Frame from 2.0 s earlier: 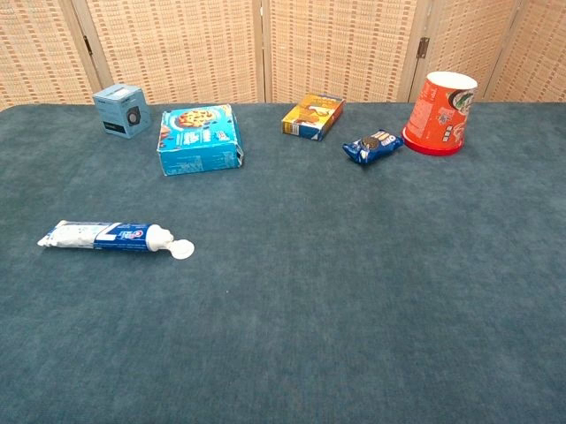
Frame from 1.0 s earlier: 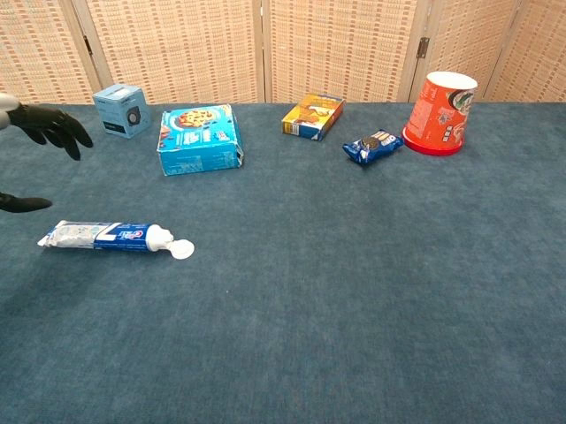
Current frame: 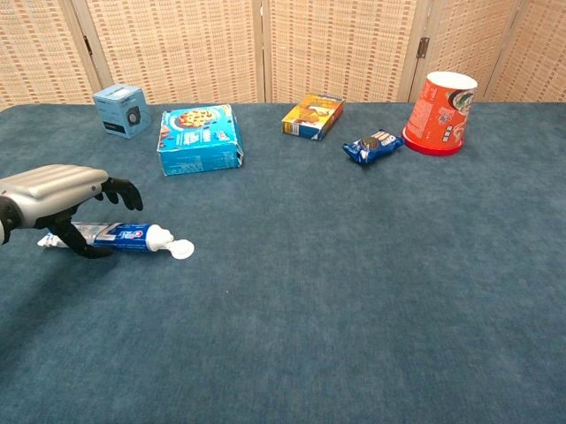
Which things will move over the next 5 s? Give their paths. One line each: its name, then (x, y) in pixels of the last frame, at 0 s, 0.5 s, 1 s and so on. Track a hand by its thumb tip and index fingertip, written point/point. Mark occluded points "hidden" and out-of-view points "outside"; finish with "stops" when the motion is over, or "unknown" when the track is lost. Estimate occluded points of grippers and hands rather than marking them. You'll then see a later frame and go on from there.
blue and white toothpaste tube: (115, 237) (115, 237) (114, 234) (115, 209) (137, 161) (191, 122) (254, 103) (285, 107) (284, 119) (283, 134) (280, 129)
left robot hand: (111, 252)/(141, 208) (110, 252)/(132, 220) (108, 246)/(124, 220) (111, 219)/(122, 195) (130, 172)/(142, 145) (178, 134)/(193, 102) (242, 116)/(256, 80) (274, 121)/(288, 83) (272, 136)/(288, 96) (272, 152)/(289, 111) (272, 147)/(287, 105)
right robot hand: outside outside outside outside outside (518, 138)/(476, 14) (422, 130)/(386, 0) (387, 122)/(364, 0) (389, 116)/(368, 0) (385, 111)/(366, 0) (374, 103)/(357, 0)

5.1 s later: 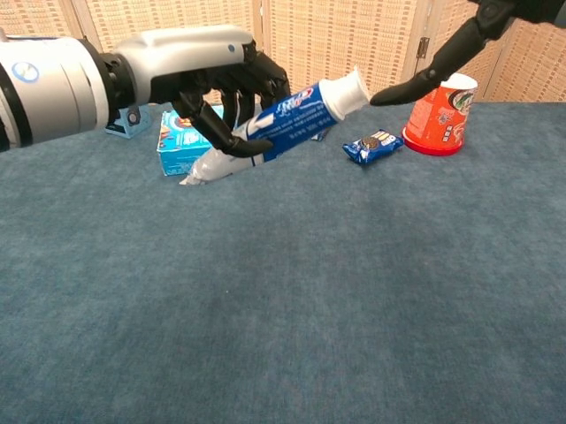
blue and white toothpaste tube: (279, 126) (271, 87) (293, 71) (304, 64) (310, 67) (317, 72) (321, 74) (322, 70) (319, 68) (318, 65) (312, 65)
left robot hand: (272, 145)/(287, 102) (264, 106)/(275, 57) (289, 89)/(299, 31) (304, 78)/(313, 15) (312, 80)/(318, 17) (316, 85)/(321, 25) (317, 91)/(321, 32) (318, 86)/(321, 28) (315, 85)/(317, 27) (315, 84)/(316, 24) (306, 85)/(310, 26)
right robot hand: (371, 102)/(356, 0) (376, 65)/(354, 0) (336, 67)/(350, 0) (330, 54)/(355, 0) (339, 44)/(360, 0) (348, 45)/(367, 0) (347, 56)/(371, 0) (341, 74)/(373, 0) (328, 87)/(371, 0) (320, 85)/(368, 0) (322, 97)/(366, 0)

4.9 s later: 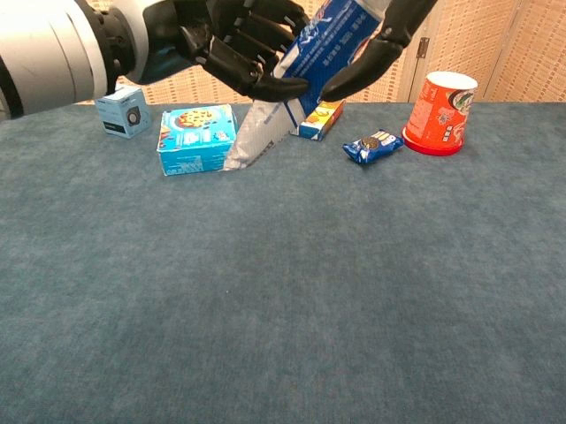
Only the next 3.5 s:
blue and white toothpaste tube: (313, 65) (306, 64) (274, 103) (216, 168) (193, 210) (177, 238) (178, 244) (179, 246)
left robot hand: (308, 86)/(311, 26) (300, 84)/(306, 29) (268, 120)/(278, 73) (213, 179)/(231, 150) (195, 219)/(212, 195) (180, 219)/(218, 163) (51, 141)/(72, 83) outside
right robot hand: (321, 95)/(367, 0) (325, 102)/(363, 0) (372, 52)/(374, 0) (440, 42)/(433, 0) (472, 42)/(469, 0) (496, 47)/(495, 0) outside outside

